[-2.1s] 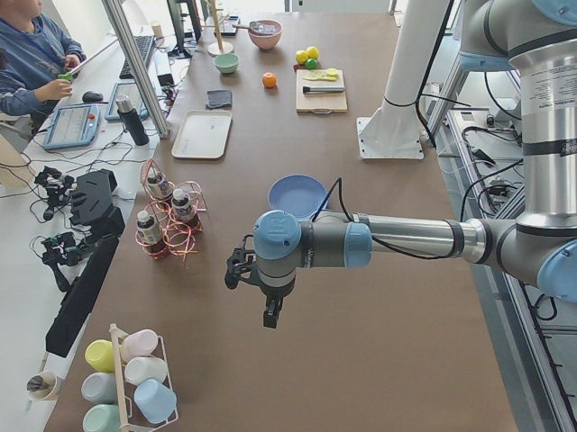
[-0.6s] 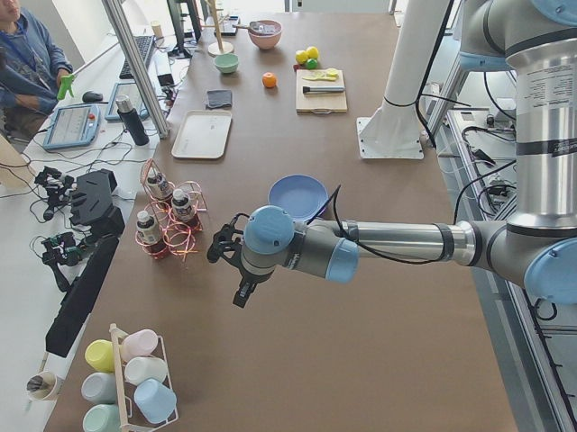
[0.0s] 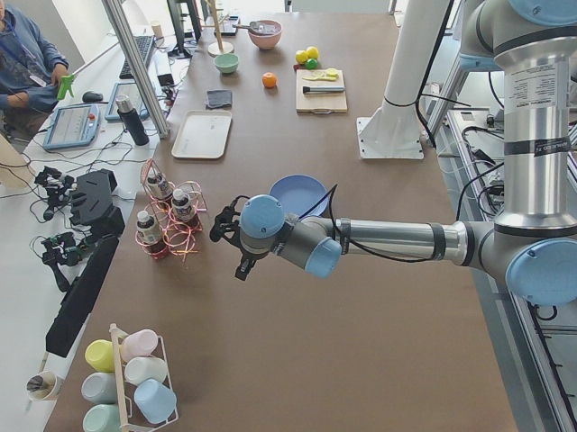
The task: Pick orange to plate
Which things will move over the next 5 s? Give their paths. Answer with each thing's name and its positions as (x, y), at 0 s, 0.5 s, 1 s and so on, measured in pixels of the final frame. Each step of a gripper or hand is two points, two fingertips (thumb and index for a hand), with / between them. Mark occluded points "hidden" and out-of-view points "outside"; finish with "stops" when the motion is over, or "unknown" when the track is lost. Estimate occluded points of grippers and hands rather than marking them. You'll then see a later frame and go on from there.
blue plate: (298, 197) (298, 197) (298, 197) (298, 197) (298, 196) (298, 176) (294, 157) (284, 143) (277, 134) stops
human hand on the left: (27, 95)/(30, 100) (27, 95)/(31, 99) (28, 96)/(33, 99) (36, 90)/(41, 95) (43, 84)/(49, 91) (47, 82)/(52, 89) (49, 81)/(54, 87) (49, 82)/(55, 88) (51, 83)/(56, 88) (54, 82)/(59, 87) (57, 82)/(61, 86)
human hand on the right: (53, 77)/(57, 83) (50, 80)/(52, 87) (47, 83)/(48, 92) (51, 80)/(54, 86) (54, 76)/(60, 81) (58, 75)/(63, 79) (60, 74)/(66, 77) (59, 73)/(65, 77) (58, 73)/(64, 77) (55, 75)/(62, 79) (53, 77)/(59, 80)
robot's left gripper: (245, 272)/(260, 244) (268, 257)/(275, 231) (287, 237)/(290, 214) (294, 231)/(296, 210) (296, 224)/(297, 217) (299, 207)/(299, 206) (286, 171)/(286, 170) (275, 149)/(275, 148) (275, 150)/(275, 149) (264, 157)/(265, 146) (234, 183)/(238, 162)
robot's right gripper: (290, 6)/outside (285, 18)/(286, 10) (281, 36)/(282, 28) (281, 39)/(282, 31) (281, 39)/(282, 31) (281, 39)/(282, 31) (281, 39)/(282, 31) (281, 39)/(282, 31) (281, 40)/(282, 31) (281, 42)/(282, 33) (276, 55)/(276, 46)

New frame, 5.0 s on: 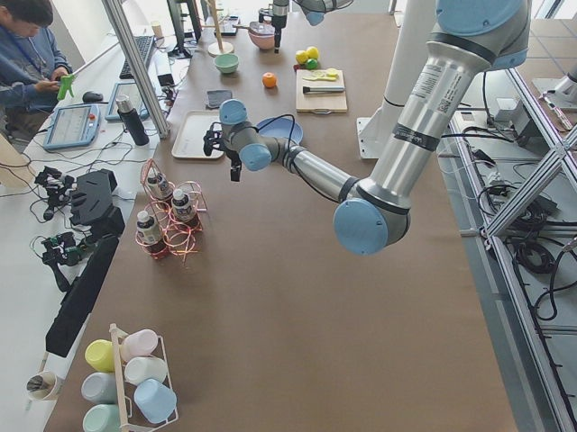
orange: (269, 80) (269, 80) (269, 80) (269, 80) (269, 81) (269, 81) (269, 83) (270, 99) (272, 120) (274, 125) (276, 129)
human hand on the left: (57, 82)/(61, 86) (56, 82)/(61, 87) (55, 83)/(60, 88) (57, 84)/(61, 88) (58, 84)/(61, 89) (58, 85)/(61, 91) (56, 90)/(59, 96) (55, 95)/(58, 101) (54, 99)/(57, 105) (56, 91)/(59, 97) (58, 83)/(61, 89)
human hand on the right: (53, 77)/(59, 80) (53, 77)/(59, 80) (52, 74)/(58, 78) (50, 66)/(57, 73) (49, 58)/(56, 67) (48, 53)/(55, 64) (50, 63)/(58, 72) (54, 68)/(61, 75) (58, 71)/(65, 76) stops
robot's left gripper: (237, 181)/(240, 160) (209, 220)/(219, 196) (212, 259)/(222, 231) (213, 259)/(224, 230) (215, 260)/(225, 231) (218, 265)/(228, 237) (220, 268)/(231, 239) (235, 285)/(243, 255) (244, 294)/(251, 263) (246, 296)/(253, 265) (249, 298)/(255, 267)
robot's right gripper: (276, 53)/(277, 44) (270, 68)/(270, 58) (264, 75)/(264, 66) (266, 81)/(265, 71) (268, 87)/(267, 77) (267, 88)/(267, 81) (266, 88)/(267, 80) (264, 108)/(267, 99) (267, 129)/(271, 119) (270, 137)/(274, 126) (271, 139)/(274, 128)

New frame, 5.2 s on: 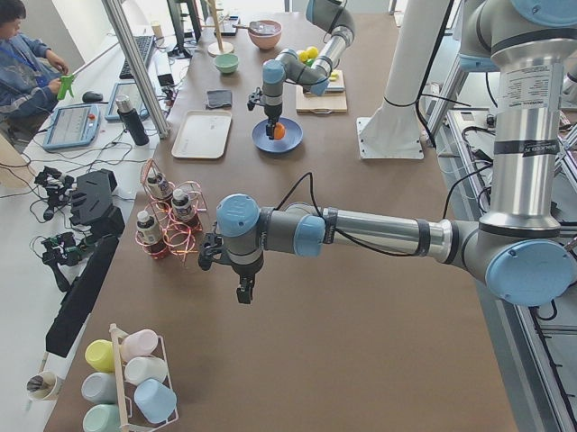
human hand on the left: (59, 79)/(62, 85) (58, 81)/(62, 87) (58, 83)/(61, 89) (57, 86)/(60, 91) (57, 88)/(60, 93) (56, 91)/(59, 95) (56, 92)/(59, 97) (57, 91)/(59, 96) (56, 77)/(59, 83) (56, 72)/(60, 78) (57, 69)/(61, 75)
human hand on the right: (58, 67)/(67, 73) (57, 73)/(64, 77) (56, 76)/(62, 80) (55, 76)/(63, 78) (54, 75)/(63, 77) (55, 76)/(64, 78) (47, 68)/(58, 71) (42, 62)/(53, 65) (47, 68)/(55, 71) (50, 68)/(58, 72) (53, 67)/(62, 72)
robot's left gripper: (249, 298)/(255, 267) (251, 302)/(257, 271) (257, 321)/(262, 288) (260, 324)/(265, 291) (260, 323)/(265, 290) (262, 325)/(266, 292) (262, 326)/(266, 292) (266, 329)/(270, 296) stops
robot's right gripper: (271, 139)/(275, 128) (269, 137)/(273, 123) (254, 110)/(258, 98) (252, 59)/(252, 49) (271, 20)/(268, 11) (293, 10)/(292, 1) (297, 10)/(297, 2) stops

